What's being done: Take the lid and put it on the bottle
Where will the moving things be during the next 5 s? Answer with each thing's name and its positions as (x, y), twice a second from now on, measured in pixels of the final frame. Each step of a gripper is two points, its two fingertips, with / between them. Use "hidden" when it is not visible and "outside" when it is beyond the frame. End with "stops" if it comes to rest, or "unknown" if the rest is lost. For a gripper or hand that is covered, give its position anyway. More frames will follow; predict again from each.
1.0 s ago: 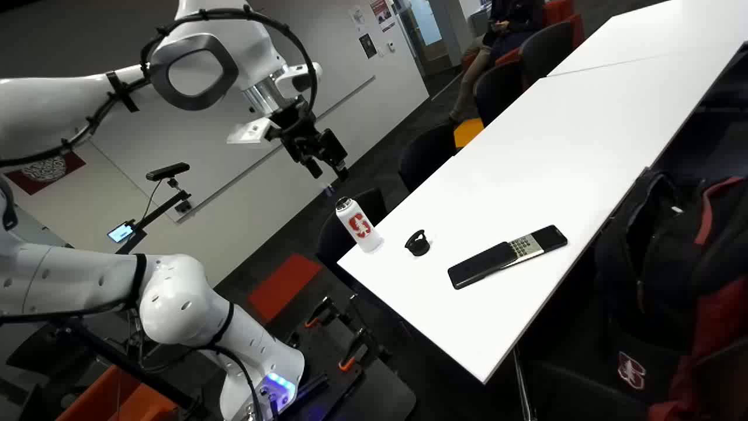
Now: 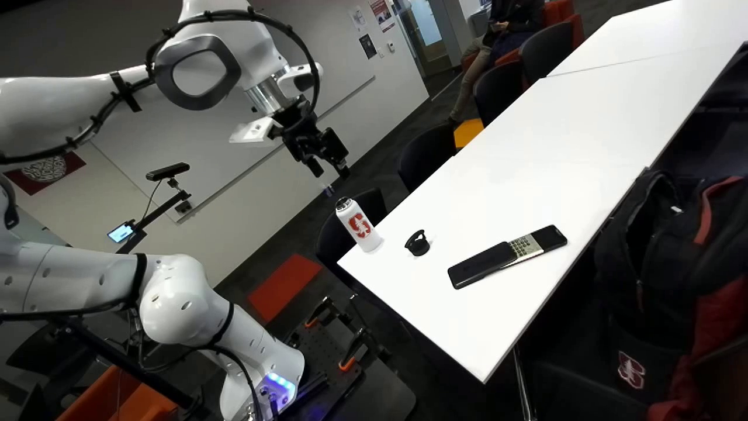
black bottle lid: (417, 243) (417, 243) (417, 243) (417, 243) (417, 243) (417, 243) (417, 243) (417, 243) (418, 243) (398, 218) (366, 199)
gripper: (349, 175)/(323, 174) (379, 167)/(358, 167) (397, 190)/(377, 188) (397, 193)/(379, 189) (408, 212)/(392, 205) (418, 233)/(403, 226) (422, 241)/(406, 235) (425, 241)/(415, 238) (421, 240)/(418, 239) (401, 215)/(398, 215) (365, 190)/(361, 190)

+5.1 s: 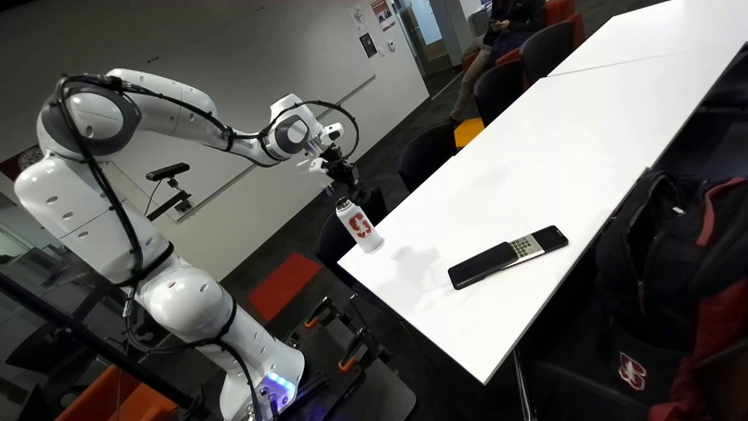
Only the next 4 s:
black bottle lid: (358, 194) (338, 185) (327, 180) (330, 185) (334, 193) stops
gripper: (359, 188)/(356, 189) (348, 184)/(344, 184) (325, 173)/(322, 173) (332, 181)/(329, 181) (336, 189)/(333, 189) (339, 191)/(335, 192) (341, 190)/(337, 191) (343, 186)/(330, 189) (335, 165)/(319, 167)

